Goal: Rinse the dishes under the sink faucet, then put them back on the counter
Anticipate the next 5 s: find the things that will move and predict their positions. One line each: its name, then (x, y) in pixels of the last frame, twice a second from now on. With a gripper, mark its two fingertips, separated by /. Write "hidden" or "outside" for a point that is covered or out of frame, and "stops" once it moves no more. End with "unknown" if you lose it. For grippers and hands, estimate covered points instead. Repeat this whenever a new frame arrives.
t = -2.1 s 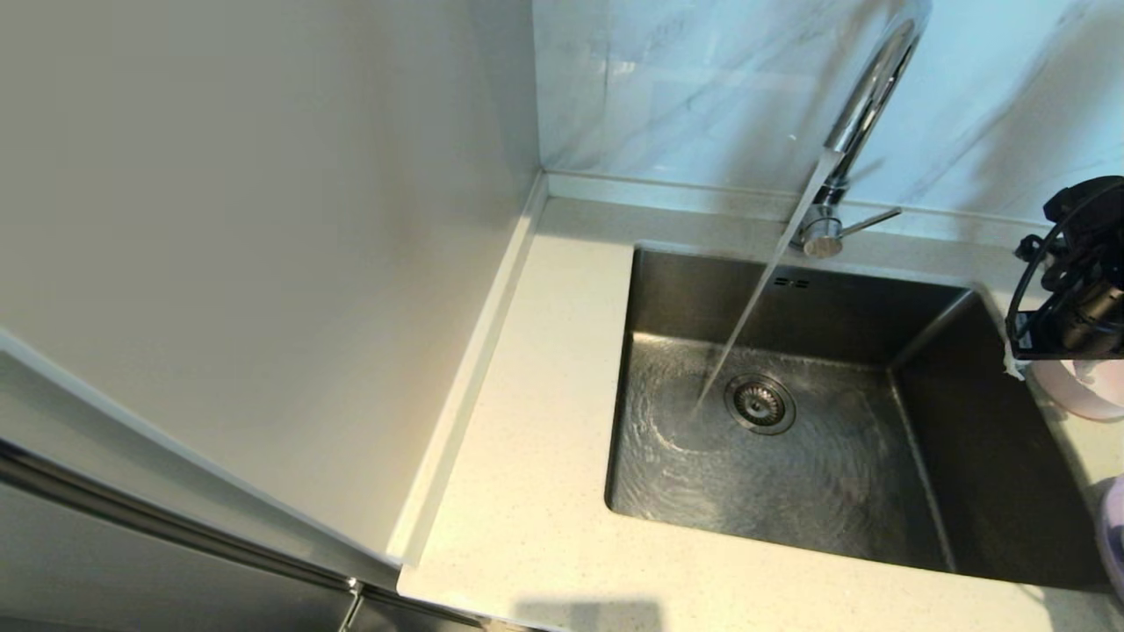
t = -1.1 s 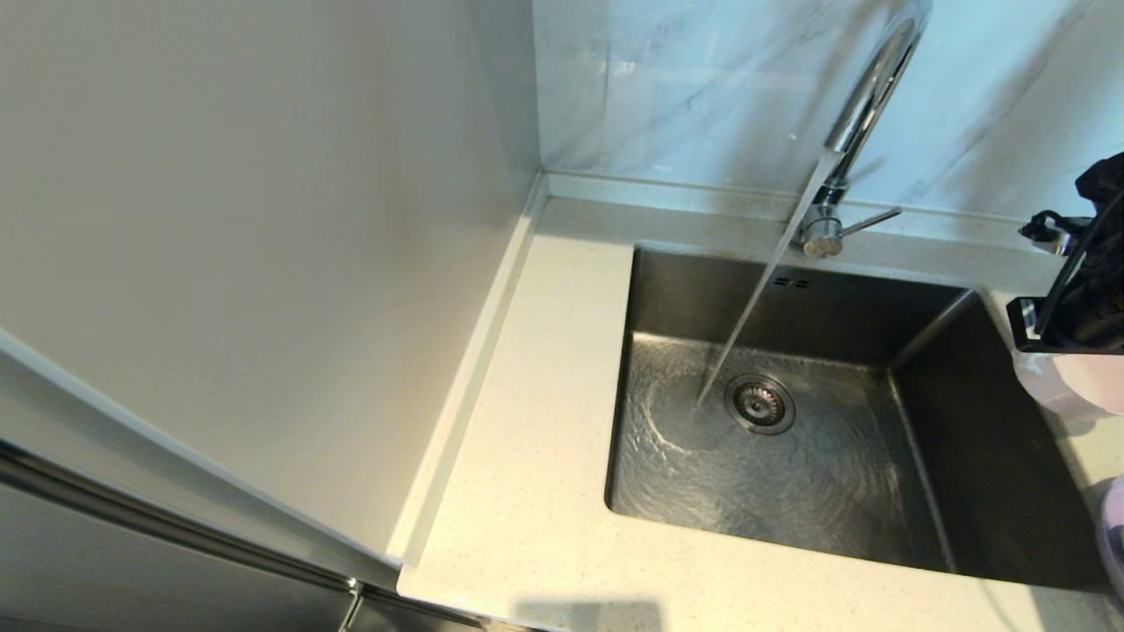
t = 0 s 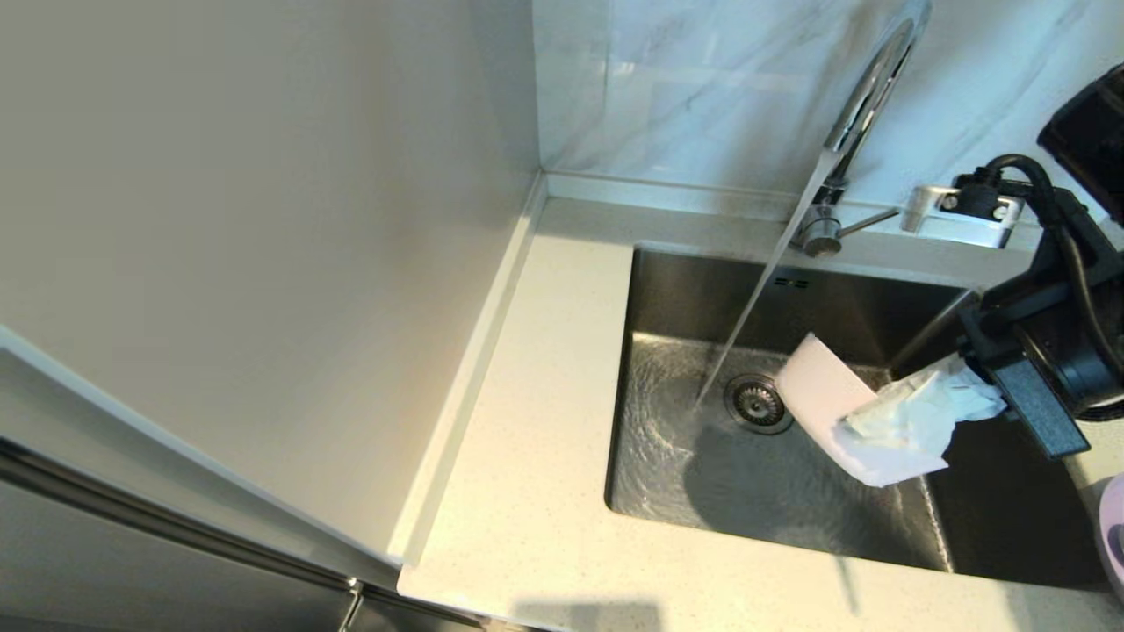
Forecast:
pink bowl: (857, 411) (817, 366) (777, 321) (742, 279) (783, 279) (823, 279) (865, 277) (906, 275) (933, 284) (947, 303) (961, 322)
robot's right gripper: (851, 420)/(852, 419) (759, 335)/(760, 335) (722, 288)/(723, 288) (713, 279)/(714, 279) (744, 280)/(745, 279) (813, 273)/(815, 273) (868, 290)/(869, 290) (908, 255)/(909, 256) (935, 205)/(935, 207) (960, 239)/(960, 242) (970, 258)/(970, 260)

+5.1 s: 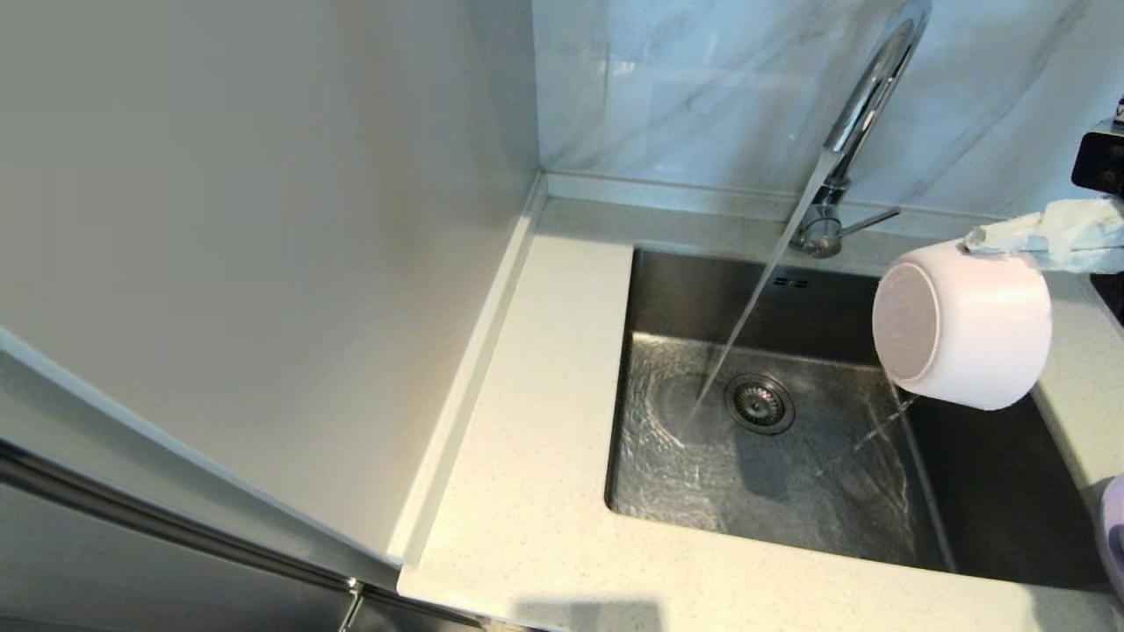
pink bowl: (962, 325) (898, 293) (872, 261) (848, 249) (817, 243) (812, 247) (805, 249) (823, 248) (845, 247) (893, 283) (966, 354)
robot's right gripper: (966, 253)/(966, 255) (896, 245)/(896, 247) (903, 183)/(903, 186) (855, 195)/(855, 198) (836, 177)/(836, 180) (836, 187)/(835, 189) (826, 192)/(826, 194) (842, 194)/(842, 196) (864, 196)/(864, 198) (917, 208)/(917, 210) (973, 332)/(973, 333)

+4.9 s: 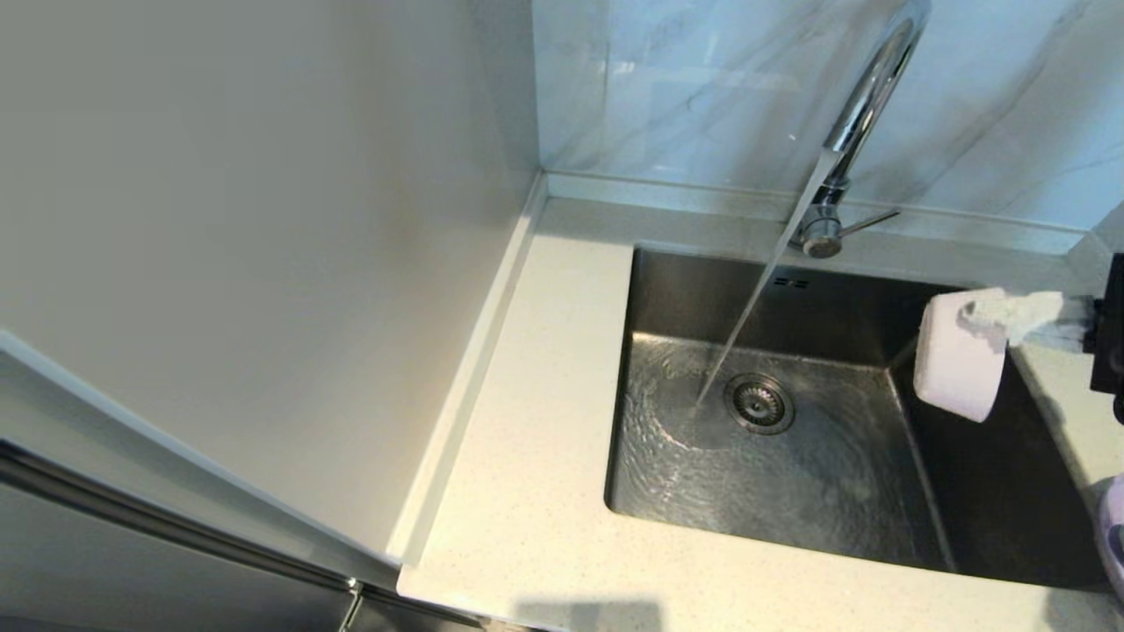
pink bowl: (961, 353) (997, 360) (1044, 223) (995, 222) (1012, 186) (1097, 18) (1021, 264) (1094, 114) (1055, 268) (1070, 280) (1093, 259)
robot's right gripper: (967, 311)/(967, 313) (997, 389)/(998, 388) (1082, 163)/(1082, 165) (1021, 172)/(1020, 175) outside outside (1019, 281)/(1018, 283) outside (1061, 248)/(1061, 250) (1095, 211)/(1095, 212) (1101, 222)/(1101, 223)

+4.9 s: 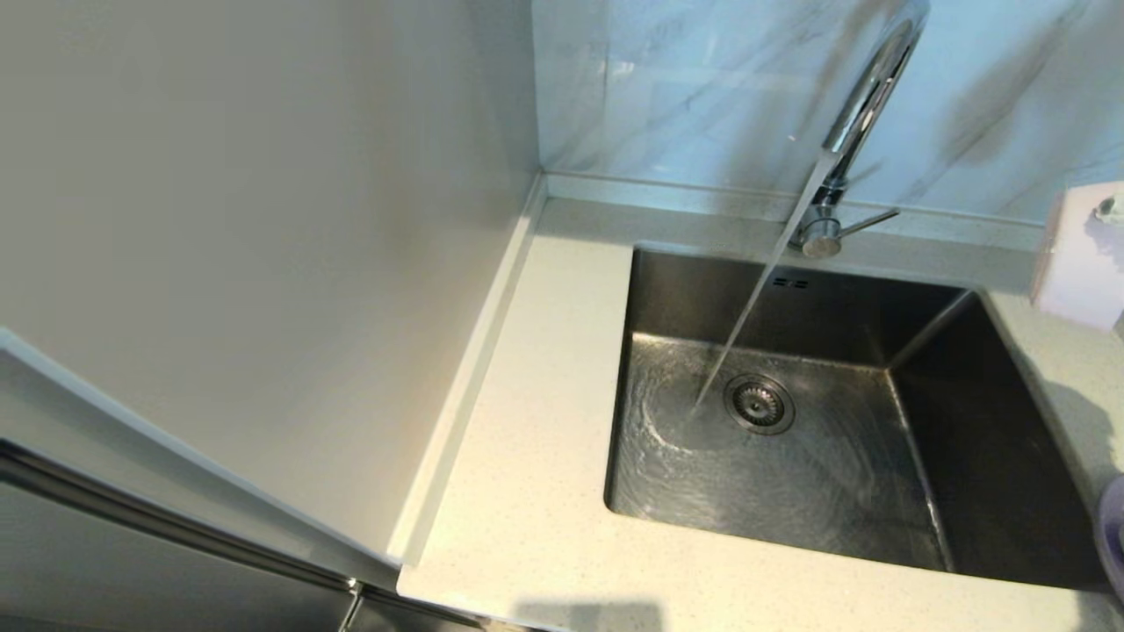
pink bowl: (1092, 255) (1096, 289) (1099, 323) (1118, 327) (1112, 337) (1110, 334) (1116, 341) (1112, 351) (1107, 362) stops
robot's right gripper: (1104, 212)/(1104, 213) (1091, 285)/(1093, 286) (1087, 351)/(1088, 350) (1113, 365)/(1114, 364) (1091, 365)/(1092, 364) (1081, 363)/(1083, 362) (1088, 368)/(1089, 367) (1076, 383)/(1112, 362) (1076, 378)/outside (1099, 368)/outside outside

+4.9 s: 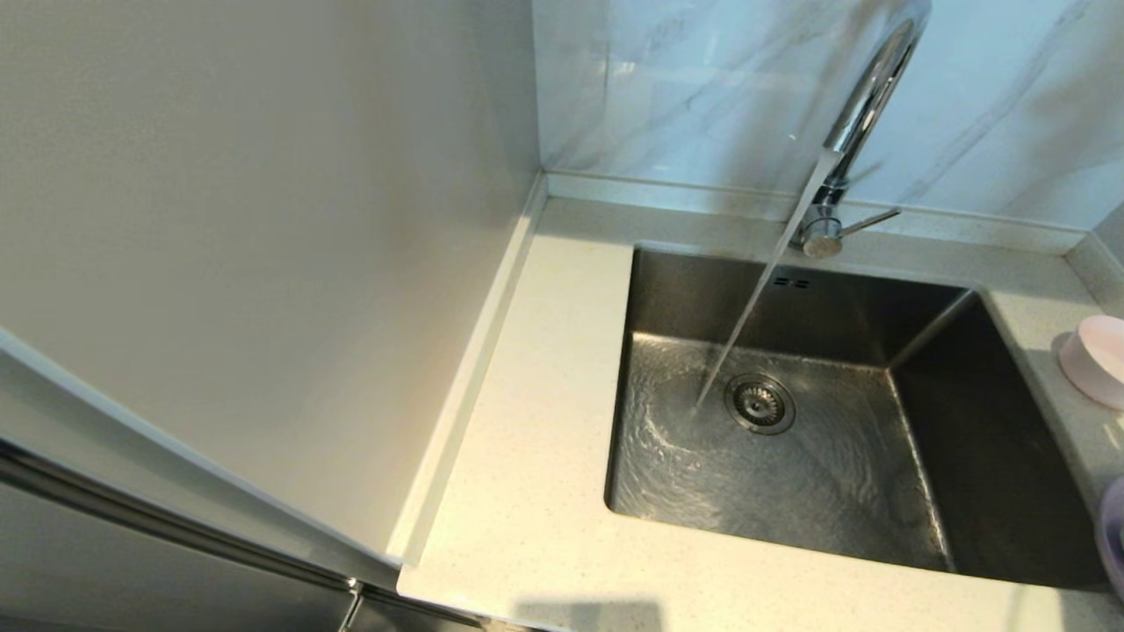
robot's right gripper: outside outside outside outside outside (980, 317)/(982, 317) (949, 284)/(951, 284) (933, 261)/(935, 261) (917, 260)/(919, 260) (898, 247)/(900, 247) (885, 242)/(887, 242)

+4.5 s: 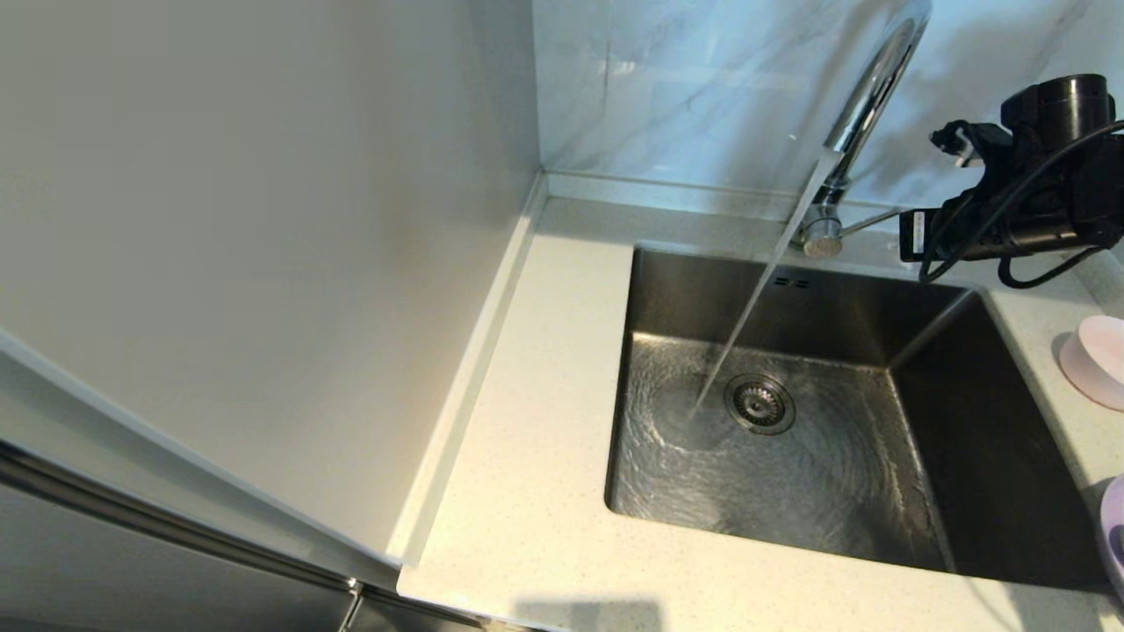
robot's right gripper: (899, 248)/(901, 247) (886, 243)/(888, 243) (880, 239)/(882, 239) (874, 227)/(876, 227) (874, 216)/(875, 216) (877, 202)/(878, 202) (893, 209)/(895, 209) (944, 246)/(946, 246) (1035, 292)/(1037, 292) outside outside

